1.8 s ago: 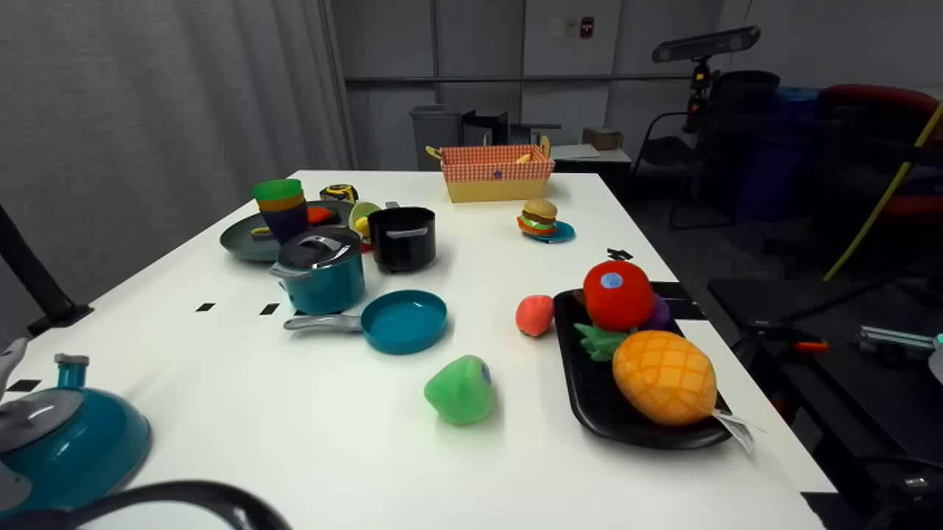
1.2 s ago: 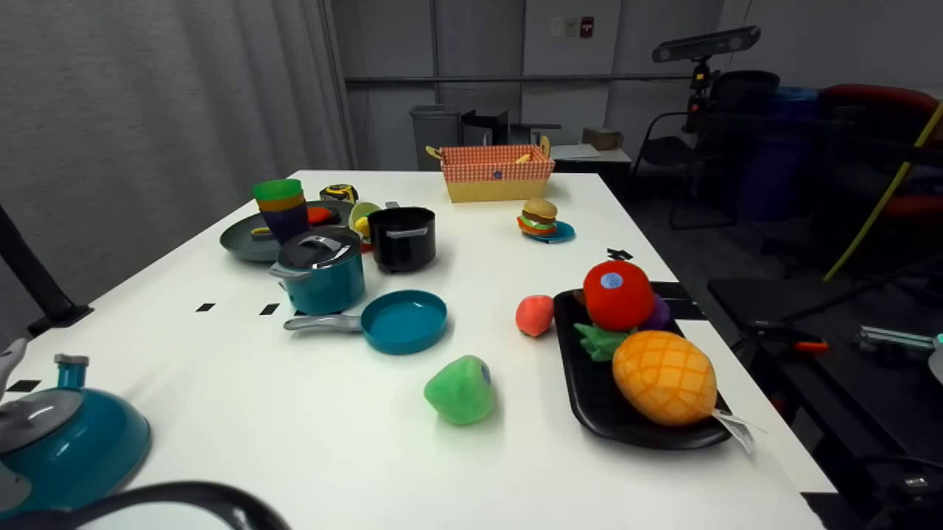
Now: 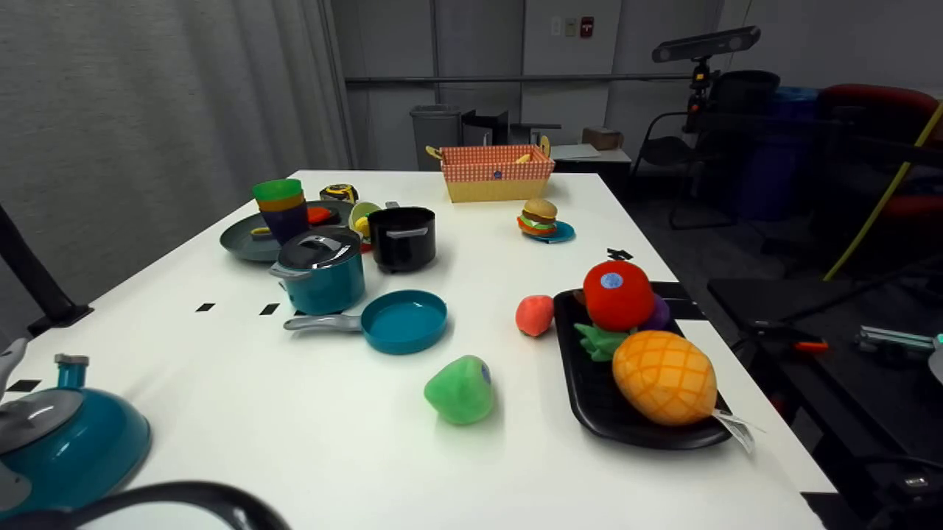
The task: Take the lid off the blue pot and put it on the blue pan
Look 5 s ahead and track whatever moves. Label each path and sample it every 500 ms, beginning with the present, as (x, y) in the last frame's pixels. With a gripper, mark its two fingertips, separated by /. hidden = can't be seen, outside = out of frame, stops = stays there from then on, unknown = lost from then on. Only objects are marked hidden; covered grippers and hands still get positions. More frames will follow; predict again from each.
gripper: outside outside outside outside outside outside (652, 35)/(692, 22) (578, 55)/(594, 54) (573, 53)/(588, 52) (574, 55)/(589, 54) (568, 51)/(573, 49)

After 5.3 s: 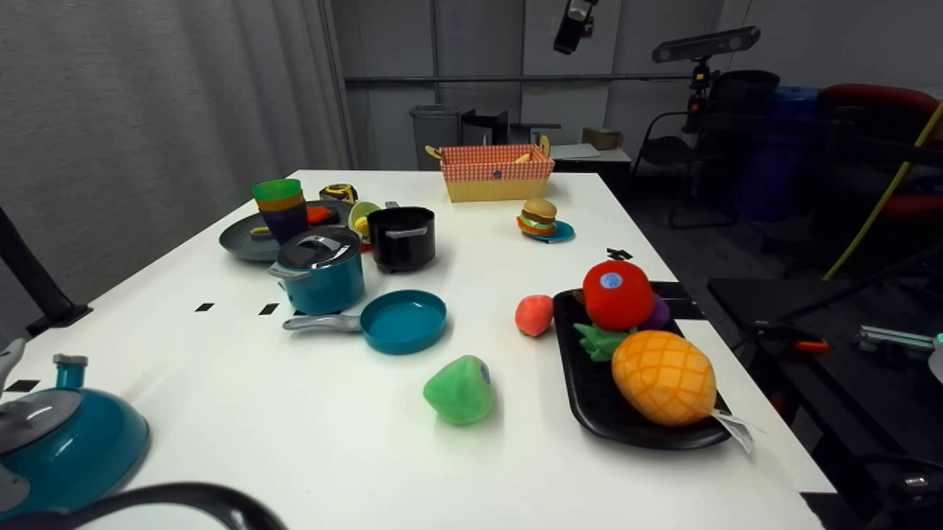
gripper: (561, 51)/(563, 49) (522, 99)/(515, 108) (520, 96)/(514, 105) (521, 99)/(514, 108) (515, 100)/(507, 109) (470, 126)/(453, 138) (432, 130)/(408, 142) (433, 136)/(411, 150) (425, 175)/(397, 196) (389, 190)/(354, 212) (376, 196)/(338, 218)

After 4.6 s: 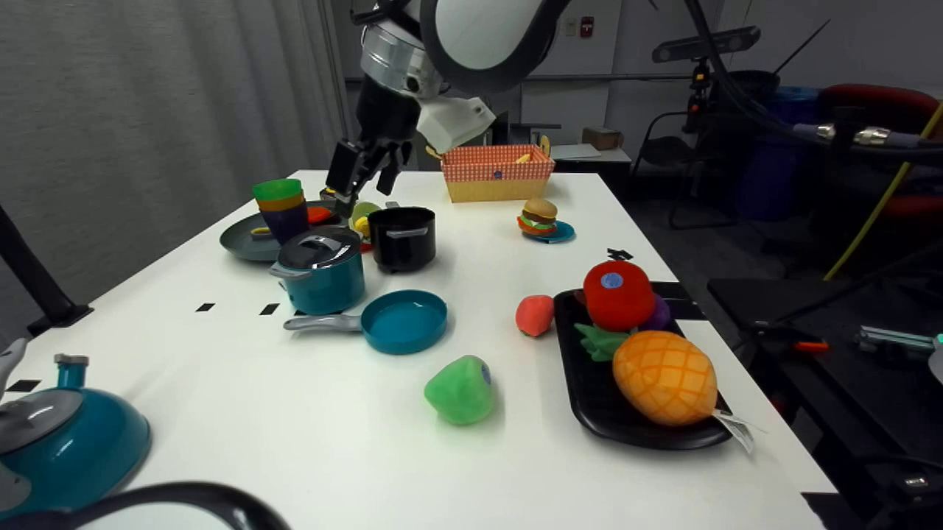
glass pot lid: (320, 249) (320, 249) (320, 249) (320, 249) (320, 249) (320, 249) (314, 244) (308, 239) (313, 225) (322, 207) (339, 199)
gripper: (382, 192)/(345, 213) (376, 196)/(338, 218) (372, 203)/(334, 226) (361, 213)/(321, 237) (336, 218)/(293, 242) (331, 231)/(290, 255) (314, 232)/(297, 241) (306, 230)/(299, 234) (291, 194)/(283, 197) (315, 192)/(307, 194) (358, 188)/(351, 190)

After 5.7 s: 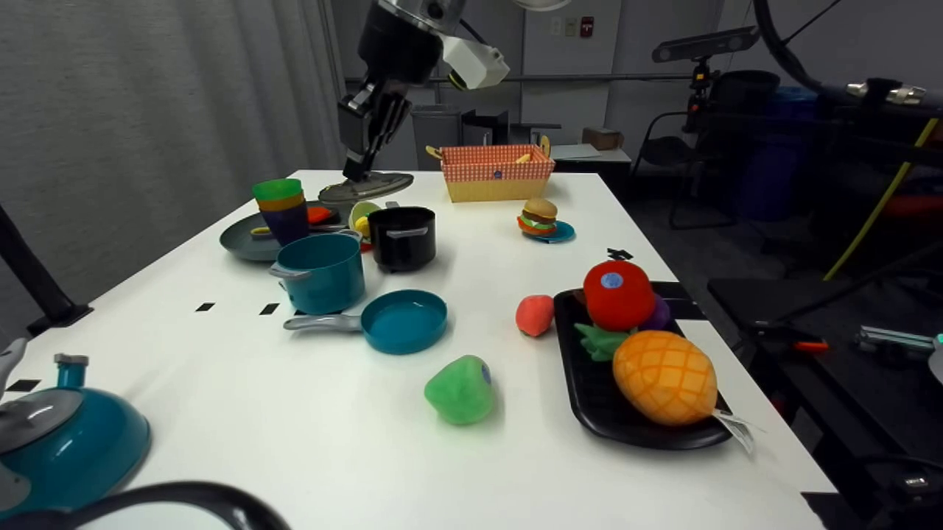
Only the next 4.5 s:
glass pot lid: (365, 187) (370, 193) (368, 191) (363, 188) (361, 192) (360, 200) (364, 208) (368, 214) (372, 233) (377, 264)
gripper: (358, 174)/(353, 177) (364, 182)/(359, 185) (363, 183)/(358, 186) (353, 171)/(349, 175) (352, 176)/(348, 180) (349, 182)/(345, 186) (355, 193)/(351, 197) (359, 196)/(356, 200) (367, 190)/(357, 203) (375, 175)/(357, 200)

